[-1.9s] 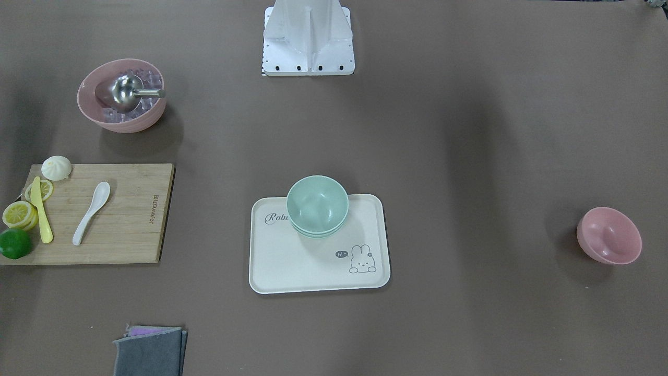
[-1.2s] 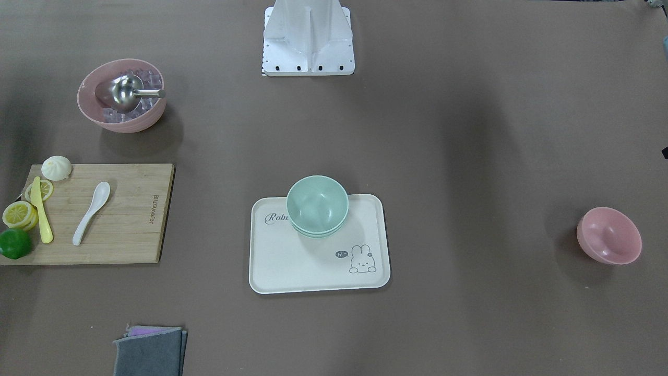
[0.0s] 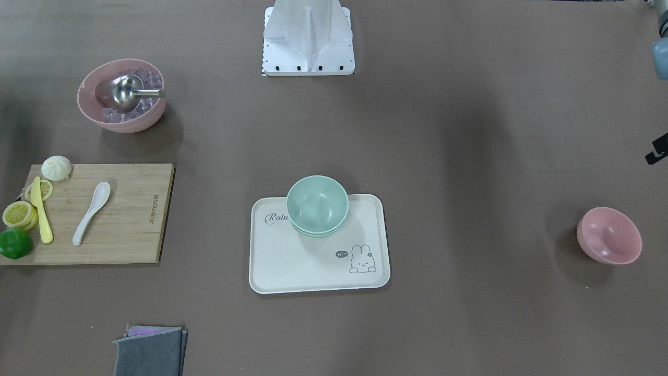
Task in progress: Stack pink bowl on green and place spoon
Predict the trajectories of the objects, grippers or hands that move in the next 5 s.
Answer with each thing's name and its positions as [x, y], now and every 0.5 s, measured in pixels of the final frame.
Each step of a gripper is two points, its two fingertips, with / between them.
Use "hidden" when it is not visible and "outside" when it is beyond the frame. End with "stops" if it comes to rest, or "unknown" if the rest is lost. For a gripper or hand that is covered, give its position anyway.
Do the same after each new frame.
small pink bowl: [608, 236] [608, 236] [608, 236] [579, 236] [525, 235] [471, 235] [420, 227] [370, 216] [322, 206] [315, 200] [316, 205]
robot's left gripper: outside/[651, 161] outside/[649, 183] [652, 213]/[616, 212] [635, 218]/[608, 217] [611, 225]/[609, 225] [520, 233]/[519, 233] [404, 216]/[403, 216] [365, 207]/[364, 207] [352, 200]/[350, 200] [346, 196]/[345, 196] [356, 193]/[337, 194]
robot's right gripper: outside outside outside [10, 187]/outside [11, 190]/outside [36, 194]/outside [86, 197]/[47, 202] [99, 212]/[62, 212] [105, 219]/[71, 216] [106, 223]/[72, 219] [102, 220]/[81, 218]

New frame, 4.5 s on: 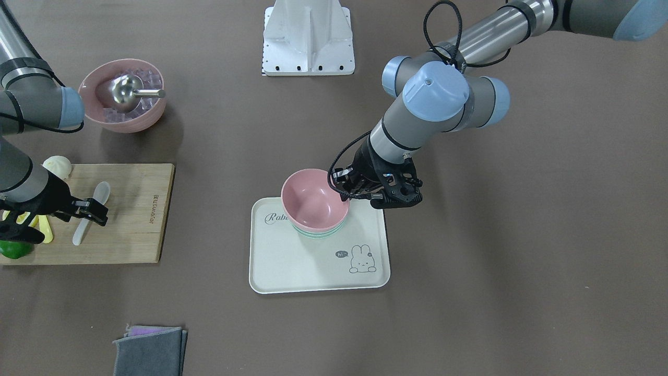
white spoon: [93, 210] [93, 210] [153, 208] [219, 205] [285, 203] [297, 200] [303, 196] [308, 193] stops
robot's left gripper: [346, 196]/[345, 196] [356, 193]/[336, 194] [381, 191]/[344, 194] [447, 185]/[413, 185] [506, 183]/[472, 180] [513, 182]/[479, 179] [516, 183]/[482, 180] [549, 187]/[514, 184] [643, 178]/[603, 171] outside/[636, 150] outside/[637, 148]
robot's right gripper: [105, 223]/[72, 219] [102, 220]/[82, 218] [101, 217]/[99, 217] [168, 223]/[166, 223] [284, 215]/[282, 214] [302, 216]/[299, 215] [305, 219]/[284, 212] [196, 221]/[158, 211] [14, 221]/outside outside outside

